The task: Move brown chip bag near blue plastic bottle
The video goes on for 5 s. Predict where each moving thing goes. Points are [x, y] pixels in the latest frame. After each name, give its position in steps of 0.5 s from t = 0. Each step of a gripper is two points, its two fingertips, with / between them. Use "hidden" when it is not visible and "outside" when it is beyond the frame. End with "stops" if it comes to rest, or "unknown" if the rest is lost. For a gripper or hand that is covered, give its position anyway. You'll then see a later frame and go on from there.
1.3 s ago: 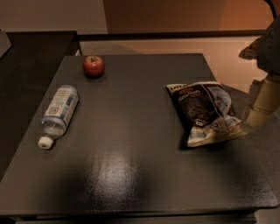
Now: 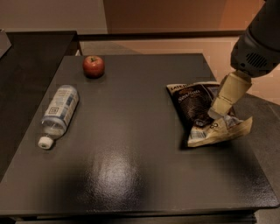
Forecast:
brown chip bag: [206, 114] [206, 114] [206, 114] [206, 114] [206, 114] [207, 113] [208, 110] [204, 103] [193, 98] [171, 94] [149, 92]
robot gripper with tan fingers: [213, 115]/[234, 81] [200, 110]/[229, 88] [187, 106]/[223, 94] [187, 108]/[225, 98] [186, 109]/[228, 102] [187, 111]/[228, 106] [194, 111]/[219, 106] [194, 101]/[212, 97] [185, 95]/[200, 92] [163, 92]/[177, 88] [142, 90]/[155, 86]

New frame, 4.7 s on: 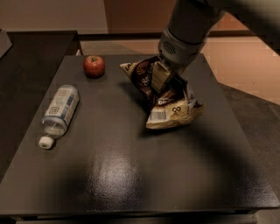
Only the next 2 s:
brown chip bag: [163, 93] [142, 91] [124, 91] [115, 93] [109, 95]
robot gripper with tan fingers: [156, 91]/[170, 87] [135, 89]/[147, 85] [118, 89]/[129, 85] [109, 91]/[120, 87] [103, 94]/[114, 89]

